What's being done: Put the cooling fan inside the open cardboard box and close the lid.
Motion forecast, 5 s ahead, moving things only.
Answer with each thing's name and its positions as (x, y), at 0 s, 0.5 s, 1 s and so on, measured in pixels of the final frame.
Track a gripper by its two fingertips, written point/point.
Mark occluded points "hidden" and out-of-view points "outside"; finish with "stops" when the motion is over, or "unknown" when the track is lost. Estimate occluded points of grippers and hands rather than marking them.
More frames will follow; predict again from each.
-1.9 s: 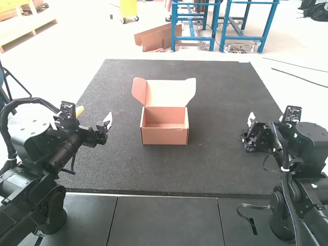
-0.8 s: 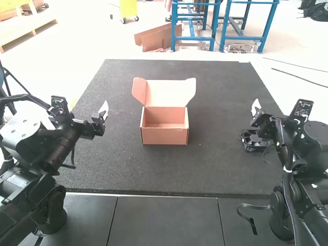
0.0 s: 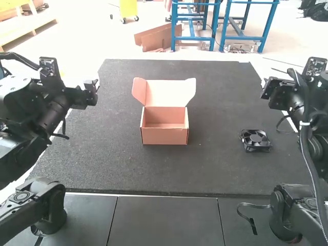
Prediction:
robot's left gripper: (67, 75)/(97, 76) (54, 74)/(85, 73) (58, 77)/(88, 77) (63, 87)/(92, 88) (66, 85)/(94, 85) (68, 85)/(96, 86) stops
robot's right gripper: (267, 78)/(298, 82) (270, 74)/(302, 77) (255, 89)/(282, 88) (270, 113)/(296, 114) (266, 130)/(289, 131) (268, 133)/(291, 135) (267, 135)/(290, 136) (266, 138)/(289, 139) (266, 136)/(289, 136) (266, 138)/(288, 139) (273, 141)/(273, 141)

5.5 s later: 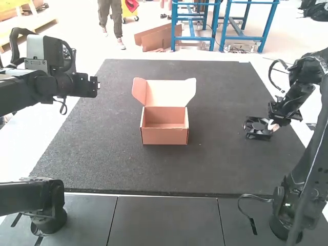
black cooling fan: (258, 128) (253, 93) (200, 92) (177, 100) (166, 107) (166, 119) (168, 126) stops
robot's left gripper: (69, 84)/(97, 85) (70, 89)/(98, 90) (71, 90)/(98, 91) (70, 90)/(97, 91) (69, 91)/(97, 92) (69, 90)/(96, 91) (75, 93)/(101, 92) (85, 90)/(110, 88) (98, 88)/(120, 87) (111, 86)/(132, 86) (112, 84)/(133, 84)
robot's right gripper: (271, 129)/(271, 129) (266, 96)/(266, 96) (214, 94)/(214, 94) (188, 101)/(188, 101) (178, 107)/(178, 107) (177, 118)/(178, 118) (161, 88)/(181, 94) (186, 77)/(206, 79) (183, 76)/(202, 76) (181, 75)/(200, 75) (185, 75)/(200, 76)

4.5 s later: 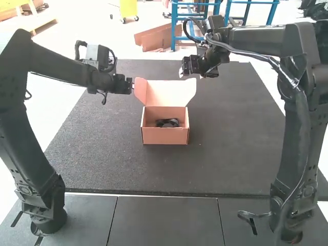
robot's left gripper: (111, 86)/(132, 86) (112, 84)/(133, 84) (118, 84)/(138, 84) (119, 85)/(139, 85) (119, 86)/(139, 86) (119, 86)/(139, 86) (119, 86)/(139, 86) (125, 85)/(146, 85) (128, 86)/(148, 87) (126, 89)/(147, 90) (123, 97)/(145, 99)
robot's right gripper: (181, 75)/(200, 75) (185, 75)/(200, 76) (187, 82)/(196, 83) (189, 83)/(194, 83) (189, 82)/(193, 82) (191, 80)/(191, 80) (187, 81)/(187, 81) (189, 84)/(189, 84) (183, 92)/(183, 92) (184, 98)/(184, 98) (185, 104)/(185, 104)

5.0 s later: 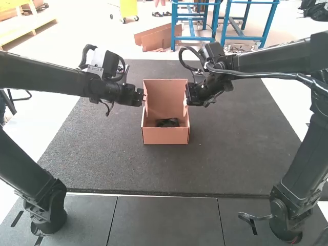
cardboard box with hinged lid: (166, 112) (166, 114) (166, 116) (166, 116) (166, 116) (166, 116) (166, 120) (166, 124) stops
robot's left gripper: (123, 97)/(145, 99) (123, 103)/(144, 105) (117, 104)/(139, 107) (105, 75)/(129, 78) (124, 64)/(147, 67) (134, 70)/(156, 75) (142, 82)/(163, 89) (143, 94)/(164, 102) (142, 101)/(162, 110) (141, 107)/(161, 116) (128, 54)/(153, 58)
robot's right gripper: (185, 104)/(185, 104) (188, 113)/(188, 113) (178, 117)/(196, 117) (192, 87)/(213, 88) (215, 79)/(238, 79) (219, 86)/(242, 86) (227, 85)/(250, 85) (228, 85)/(251, 86) (233, 84)/(257, 86) (234, 85)/(257, 87) (233, 83)/(256, 85)

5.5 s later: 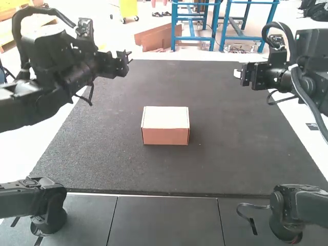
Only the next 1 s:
robot's left gripper: (104, 48)/(131, 51) (85, 85)/(112, 89) (82, 96)/(109, 101)
robot's right gripper: (237, 73)/(262, 70) (247, 95)/(275, 92) (252, 102)/(282, 99)

